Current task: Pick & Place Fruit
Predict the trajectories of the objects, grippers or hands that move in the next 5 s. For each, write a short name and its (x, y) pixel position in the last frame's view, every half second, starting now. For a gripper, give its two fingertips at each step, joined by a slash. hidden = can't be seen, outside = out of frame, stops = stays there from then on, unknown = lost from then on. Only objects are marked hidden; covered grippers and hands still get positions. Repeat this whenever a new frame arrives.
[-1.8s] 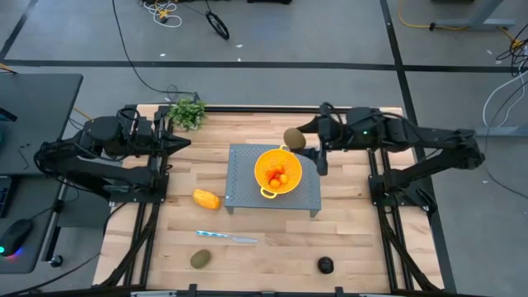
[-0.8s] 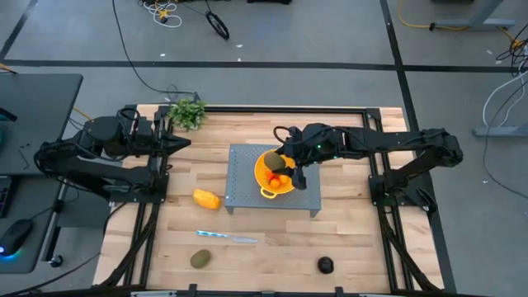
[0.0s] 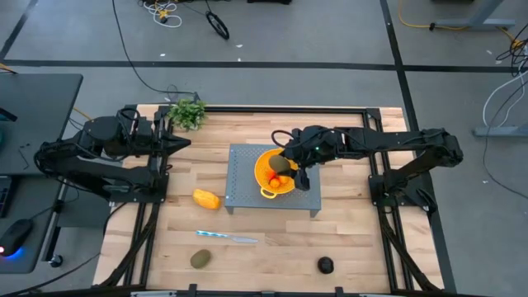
robot's right gripper: (278, 173)/(278, 158) (277, 173)/(278, 155) (277, 172)/(278, 153) (280, 175)/(281, 155) (284, 173)/(284, 153) (286, 166)/(286, 156) (286, 163)/(286, 159) (286, 162)/(286, 160) (296, 158)/(296, 158) (324, 141)/(324, 141) (346, 135)/(346, 135)

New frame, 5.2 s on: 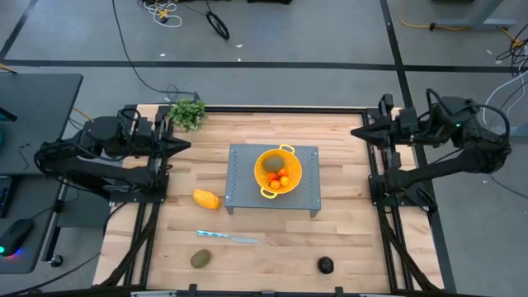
robot's left gripper: (192, 145)/(192, 145) (192, 145)/(192, 145) (192, 145)/(192, 145) (192, 145)/(192, 145) (201, 160)/(201, 160) (213, 171)/(213, 171) (225, 194)/(225, 194) (226, 213)/(226, 213) (223, 242)/(222, 242) (214, 259)/(214, 259) (200, 259)/(200, 259)
robot's right gripper: (352, 133)/(352, 133) (353, 138)/(353, 138) (350, 143)/(350, 143) (364, 142)/(364, 142) (364, 142)/(364, 142) (364, 142)/(364, 142) (365, 140)/(365, 140) (365, 140)/(365, 140) (365, 138)/(365, 138) stops

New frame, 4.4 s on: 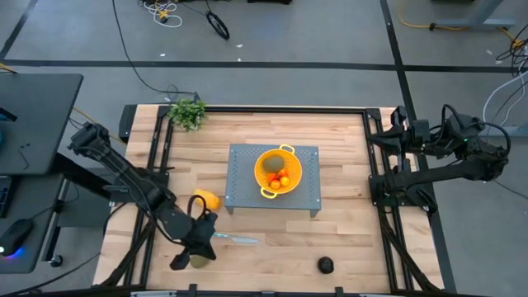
robot's left gripper: (215, 260)/(214, 260) (202, 257)/(202, 258) (201, 261)/(201, 262) (200, 264)/(199, 265) (205, 256)/(193, 273) (206, 255)/(190, 277) (203, 253)/(189, 274) (205, 248)/(194, 272) (204, 249)/(195, 273) (204, 251)/(204, 276) (199, 250)/(203, 273)

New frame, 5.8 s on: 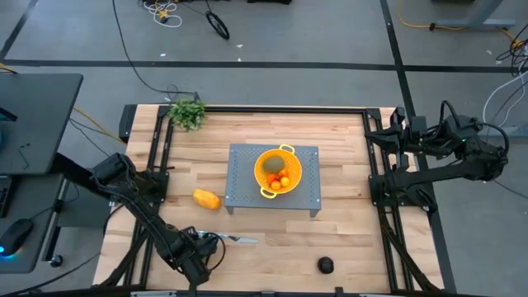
robot's left gripper: (198, 249)/(204, 271) (197, 247)/(204, 267) (200, 244)/(206, 265) (199, 246)/(204, 266) (201, 250)/(204, 265) (203, 253)/(205, 266) (201, 257)/(202, 270) (202, 258)/(203, 271) (208, 257)/(208, 270) (217, 250)/(217, 263) (222, 245)/(221, 258)

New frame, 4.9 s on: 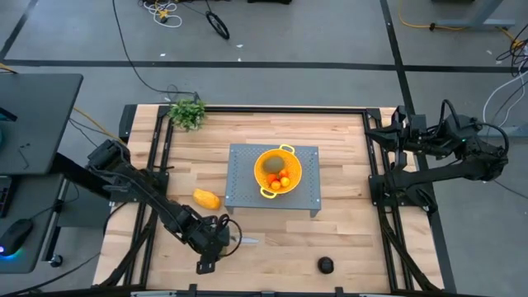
brown kiwi: (219, 246) (226, 237) (224, 232) (226, 218) (230, 207) (234, 198) (232, 189) (227, 172) (227, 172) (230, 166) (237, 159)
robot's left gripper: (220, 247)/(219, 260) (227, 236)/(226, 250) (227, 228)/(226, 241) (229, 210)/(228, 223) (234, 203)/(232, 217) (238, 193)/(236, 207) (235, 184)/(234, 198) (230, 168)/(229, 181) (230, 167)/(229, 181) (235, 158)/(234, 172) (239, 156)/(239, 170)

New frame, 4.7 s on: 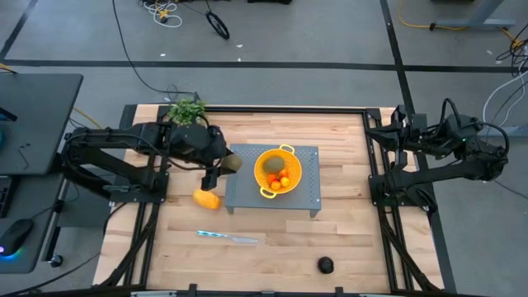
brown kiwi: (232, 163) (240, 157) (248, 152) (261, 156) (270, 162) (274, 168) (275, 170) (275, 177) (275, 183) stops
robot's left gripper: (236, 157)/(236, 171) (246, 149)/(247, 163) (250, 144)/(251, 158) (267, 150)/(268, 164) (273, 154)/(273, 167) (280, 165)/(280, 178) (280, 165)/(280, 179) (280, 164)/(280, 183) (280, 164)/(280, 183) (278, 163)/(277, 179) (278, 165)/(277, 176)

